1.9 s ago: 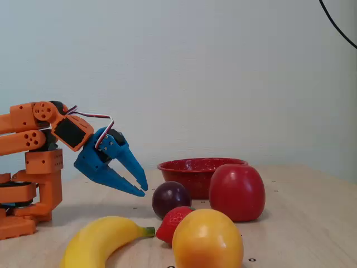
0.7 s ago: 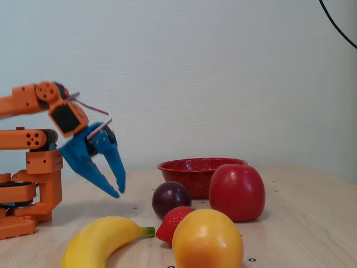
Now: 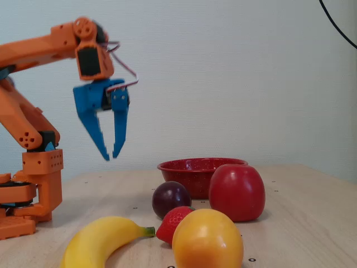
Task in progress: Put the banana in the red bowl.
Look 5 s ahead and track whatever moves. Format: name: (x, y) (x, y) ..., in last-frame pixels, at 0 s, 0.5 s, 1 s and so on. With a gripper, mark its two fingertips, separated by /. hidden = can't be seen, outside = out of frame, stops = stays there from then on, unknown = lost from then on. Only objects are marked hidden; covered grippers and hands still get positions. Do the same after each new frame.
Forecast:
yellow banana: (98, 243) (98, 243) (98, 243) (98, 243) (98, 243) (98, 243) (98, 243) (98, 243) (98, 243) (96, 244) (90, 243)
blue gripper: (108, 160)/(114, 157) (96, 154)/(104, 152) (79, 170)/(96, 168) (55, 209)/(89, 208) (35, 236)/(125, 217) (35, 250)/(141, 217) (52, 265)/(160, 228) (52, 267)/(161, 239) (52, 267)/(154, 246) (54, 267)/(137, 256) (57, 265)/(110, 265)

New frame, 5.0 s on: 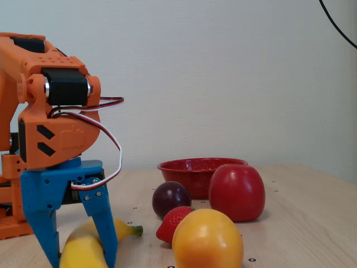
yellow banana: (91, 245) (76, 206) (117, 178) (158, 150) (199, 122) (194, 138) (190, 154) (184, 159) (182, 158) stops
blue gripper: (57, 267)/(111, 267) (47, 221)/(94, 221) (94, 195)/(130, 187) (141, 169)/(167, 154) (189, 143)/(203, 121) (186, 148)/(197, 131) (182, 153)/(191, 142) (185, 140)/(191, 133) (176, 149)/(180, 144) (166, 171)/(169, 165) (154, 186)/(157, 181)

